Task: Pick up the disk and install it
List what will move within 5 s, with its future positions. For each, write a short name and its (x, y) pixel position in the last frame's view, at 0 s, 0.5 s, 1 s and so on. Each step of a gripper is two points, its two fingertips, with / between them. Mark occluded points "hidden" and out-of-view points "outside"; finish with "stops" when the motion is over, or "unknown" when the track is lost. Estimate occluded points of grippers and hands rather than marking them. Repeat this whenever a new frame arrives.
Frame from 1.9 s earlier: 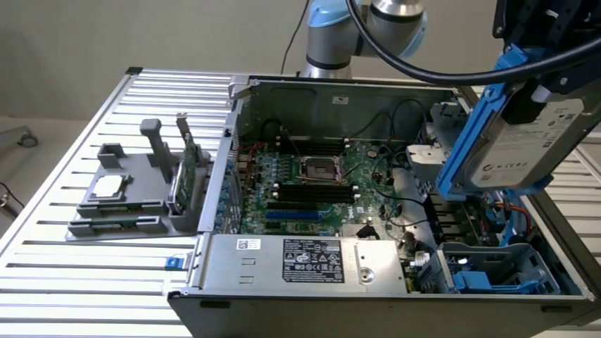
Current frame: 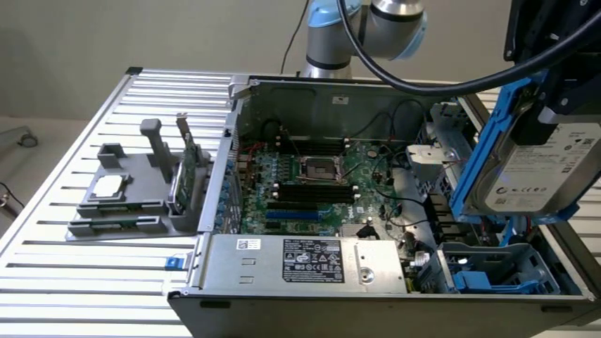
hard disk in blue caddy: (540, 153) (542, 162) (544, 172) (546, 181) (547, 190) (544, 196) (541, 202) (540, 205) stops
gripper: (512, 125)/(526, 142) (518, 130)/(532, 147) (522, 139)/(537, 157) (527, 157)/(542, 176) (522, 167)/(536, 186) (519, 173)/(533, 193) (515, 178)/(528, 198) (513, 182)/(527, 201) stops

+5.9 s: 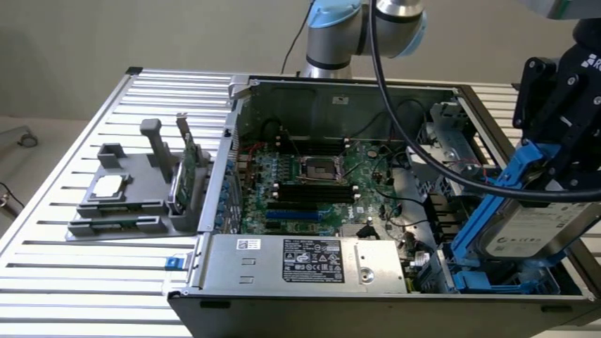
hard disk in blue caddy: (541, 207) (541, 207) (540, 208) (537, 209) (535, 210) (534, 211) (532, 213) (530, 216) (528, 219) (526, 222) (524, 224)
gripper: (518, 185)/(531, 204) (518, 185)/(533, 204) (515, 186)/(529, 205) (511, 186)/(525, 205) (510, 186)/(523, 205) (510, 187)/(522, 206) (509, 188)/(521, 207) (506, 191)/(519, 210) (505, 193)/(517, 212) (503, 195)/(514, 214) (501, 196)/(512, 215)

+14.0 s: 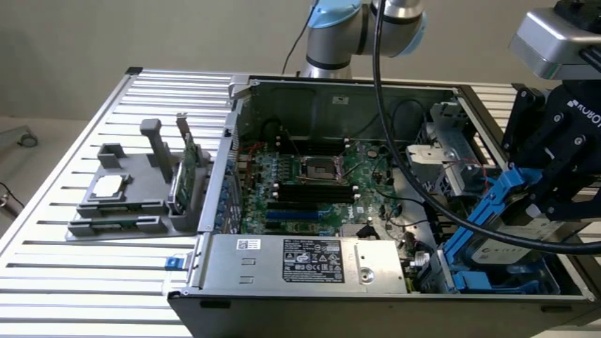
hard disk in blue caddy: (525, 229) (523, 231) (521, 233) (520, 233) (519, 233) (519, 234) (512, 242) (496, 261) (479, 281) (476, 284) (476, 284)
gripper: (502, 202)/(513, 222) (502, 203)/(513, 222) (500, 204)/(511, 223) (499, 204)/(510, 223) (496, 205)/(507, 224) (496, 205)/(507, 224) (496, 205)/(507, 225) (493, 199)/(511, 231) (493, 198)/(511, 230) (500, 190)/(519, 222) (507, 194)/(517, 212)

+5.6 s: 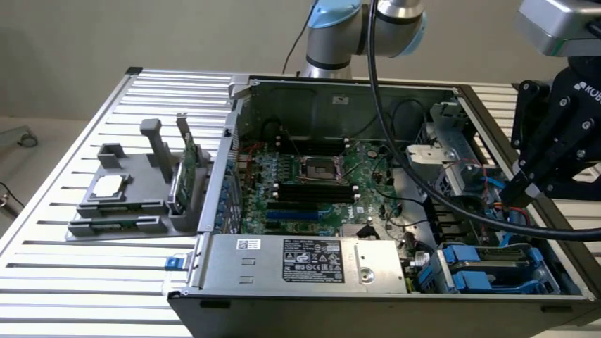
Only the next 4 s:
gripper: (512, 202)/(512, 203) (512, 202)/(512, 203) (512, 202)/(512, 203) (512, 202)/(512, 203) (512, 202)/(512, 202) (509, 195)/(515, 209) (507, 188)/(517, 217) (508, 187)/(514, 218) (508, 189)/(511, 219)

